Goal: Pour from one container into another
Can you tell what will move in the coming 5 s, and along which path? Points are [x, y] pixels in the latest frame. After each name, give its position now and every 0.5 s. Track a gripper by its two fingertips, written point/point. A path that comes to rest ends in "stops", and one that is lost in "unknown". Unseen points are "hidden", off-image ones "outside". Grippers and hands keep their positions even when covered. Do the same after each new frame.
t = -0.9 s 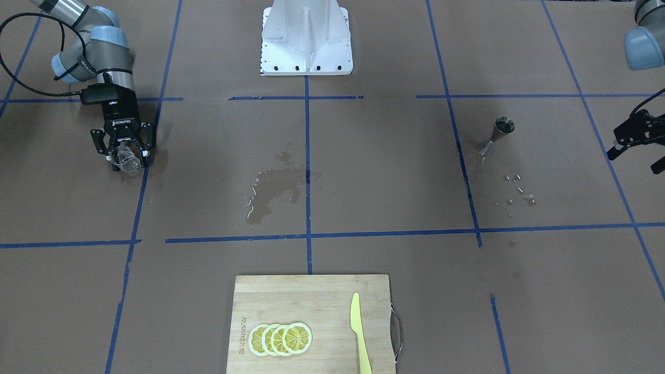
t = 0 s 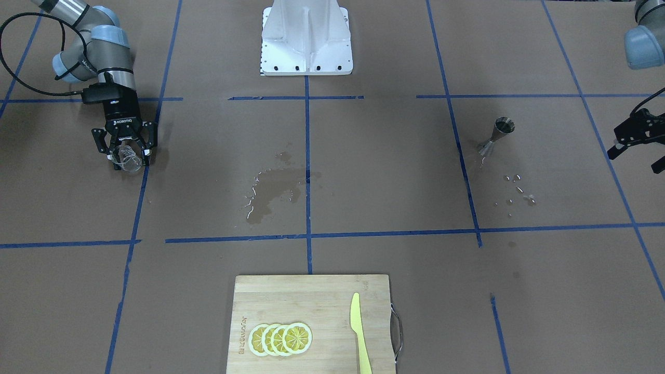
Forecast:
robot's left gripper: [652, 170]/[611, 157] [652, 170]/[611, 157] [653, 169]/[612, 156] [654, 169]/[612, 155] [654, 169]/[613, 156] [654, 169]/[613, 156] [655, 169]/[613, 156] [655, 170]/[613, 156] [655, 169]/[613, 156] [660, 170]/[617, 156] outside
robot's right gripper: [146, 167]/[119, 171] [149, 165]/[117, 170] [153, 163]/[117, 168] [156, 162]/[119, 168] [153, 159]/[116, 166] [145, 142]/[108, 152] [141, 130]/[106, 141] [109, 130]/[74, 142] [50, 144]/[10, 154] outside outside

